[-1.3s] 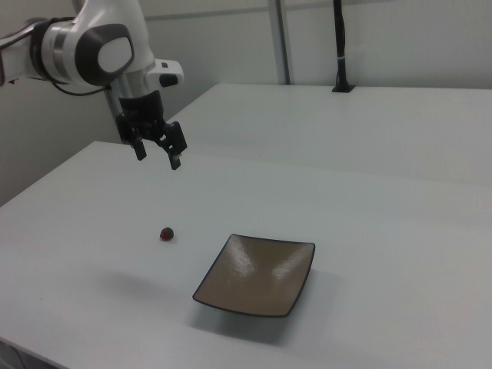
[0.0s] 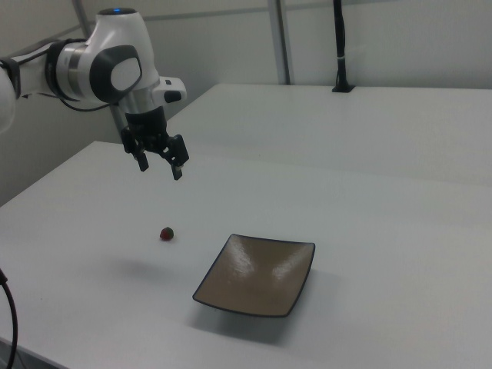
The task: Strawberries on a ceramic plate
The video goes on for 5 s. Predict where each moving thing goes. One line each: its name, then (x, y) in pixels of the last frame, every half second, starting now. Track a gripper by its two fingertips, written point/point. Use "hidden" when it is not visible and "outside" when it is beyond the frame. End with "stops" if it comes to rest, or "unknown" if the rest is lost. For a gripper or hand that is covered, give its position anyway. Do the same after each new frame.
small red strawberry: (167, 234) (167, 234) (167, 234) (167, 234) (167, 232) (166, 224) (166, 216) (174, 210) (189, 205) (205, 200) (232, 222)
gripper: (178, 178)/(147, 170) (183, 189)/(153, 185) (186, 203)/(153, 206) (186, 219)/(154, 224) (186, 234)/(154, 239) (181, 237)/(163, 240) (178, 232)/(166, 234) (171, 200)/(159, 202) (173, 188)/(159, 189) (207, 200)/(192, 201) (242, 230)/(226, 232)

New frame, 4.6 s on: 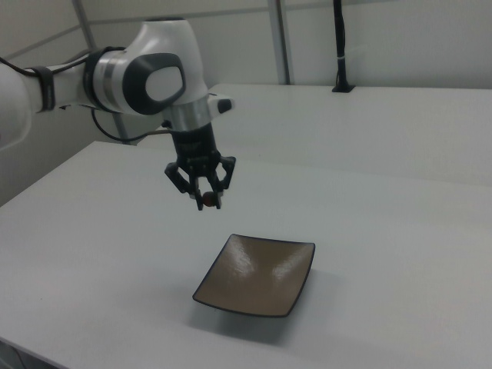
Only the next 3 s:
small red strawberry: (209, 199) (240, 231) (247, 249) (253, 268) stops
gripper: (218, 206)/(203, 208) (249, 239)/(234, 241) (263, 269)/(248, 271) (270, 273)/(245, 276) (260, 204)/(219, 205) (202, 165)/(166, 159) (171, 160)/(139, 153)

